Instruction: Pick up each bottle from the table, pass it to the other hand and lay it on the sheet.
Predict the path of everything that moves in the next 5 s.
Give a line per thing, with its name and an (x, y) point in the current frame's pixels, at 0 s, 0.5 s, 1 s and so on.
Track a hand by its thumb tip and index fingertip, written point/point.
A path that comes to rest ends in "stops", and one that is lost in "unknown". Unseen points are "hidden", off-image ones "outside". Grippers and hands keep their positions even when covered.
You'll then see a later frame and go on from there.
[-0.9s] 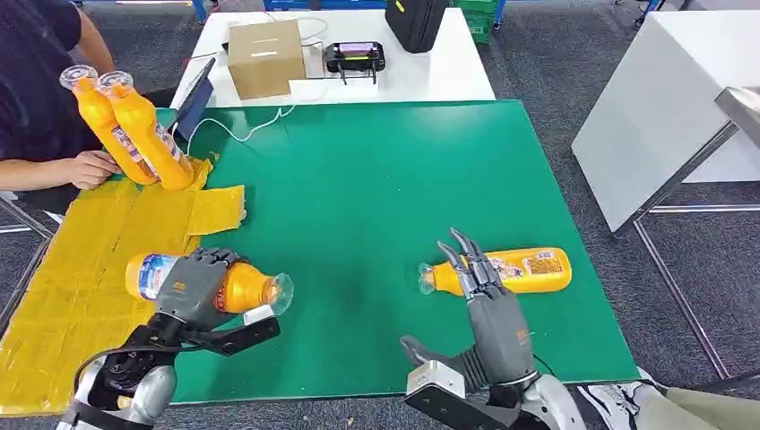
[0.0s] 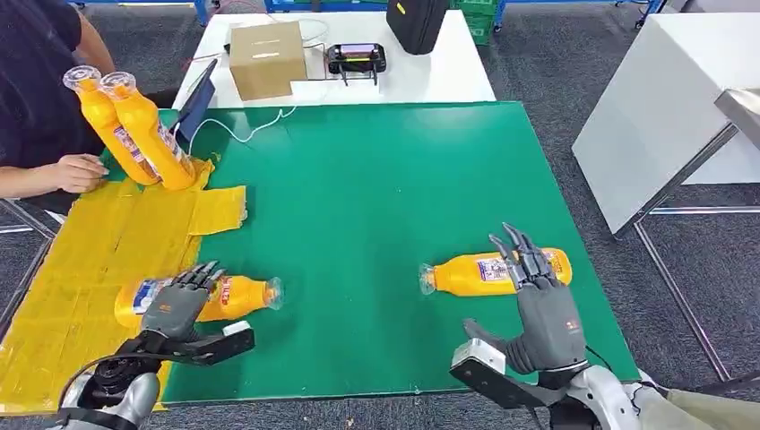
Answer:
orange detergent bottle: (194, 299) (186, 300) (159, 284) (49, 203) (59, 125) (86, 137) (86, 137) (81, 134) stops
orange detergent bottle: (499, 272) (499, 272) (499, 272) (499, 272) (499, 268) (482, 277) (477, 286) (463, 247) (447, 218) (383, 198) (308, 200)
left robot hand: (209, 311)/(223, 272) (169, 285)/(178, 218) (137, 263)/(143, 173) (132, 258)/(149, 166) (128, 253)/(151, 158) (138, 226)/(173, 132) (146, 222)/(182, 131) (136, 244)/(191, 168) (171, 264)/(214, 185) (262, 270)/(250, 167) (301, 271)/(269, 170)
right robot hand: (467, 322)/(492, 236) (492, 324)/(513, 256) (513, 323)/(531, 269) (513, 309)/(536, 258) (508, 298)/(533, 247) (496, 297)/(512, 249) (492, 304)/(506, 263) (449, 297)/(485, 266) (415, 289)/(465, 264) (374, 271)/(412, 233) (337, 269)/(356, 205)
human hand: (100, 160)/(108, 172) (129, 223)/(132, 238) (134, 257)/(134, 275) (42, 178)/(50, 196) (68, 152)/(96, 172) (95, 166)/(113, 183) (93, 158)/(109, 173) outside outside outside outside

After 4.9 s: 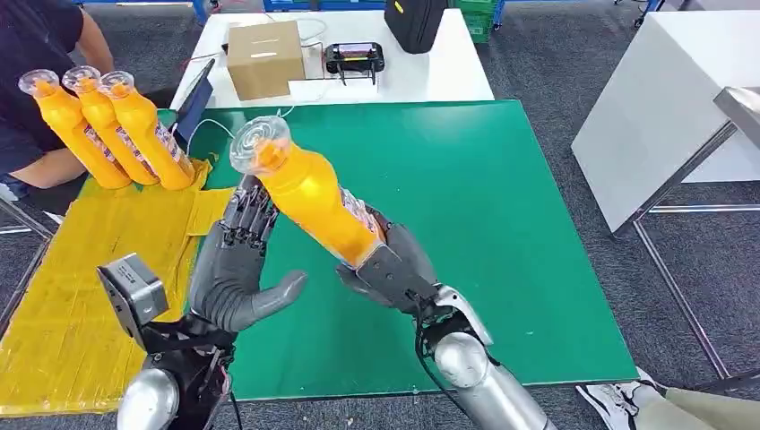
orange detergent bottle: (315, 198) (283, 209) (263, 207) (253, 207) (250, 218) (251, 232) (239, 247) (209, 266) (192, 282) (199, 279) (200, 289)
left robot hand: (302, 276)/(268, 173) (300, 254)/(270, 157) (296, 231)/(265, 149) (292, 223)/(261, 158) (290, 236)/(262, 174) (288, 256)/(265, 188) (273, 277)/(261, 210) (240, 297)/(245, 243) (221, 313)/(235, 267) (219, 301)/(236, 254) (220, 299)/(242, 249)
right robot hand: (340, 270)/(361, 207) (324, 269)/(336, 197) (308, 262)/(317, 190) (298, 262)/(306, 189) (317, 292)/(328, 218) (353, 338)/(371, 263) (403, 373)/(421, 286) (475, 390)/(481, 274) (514, 400)/(511, 265) (506, 392)/(503, 261) (507, 397)/(507, 268)

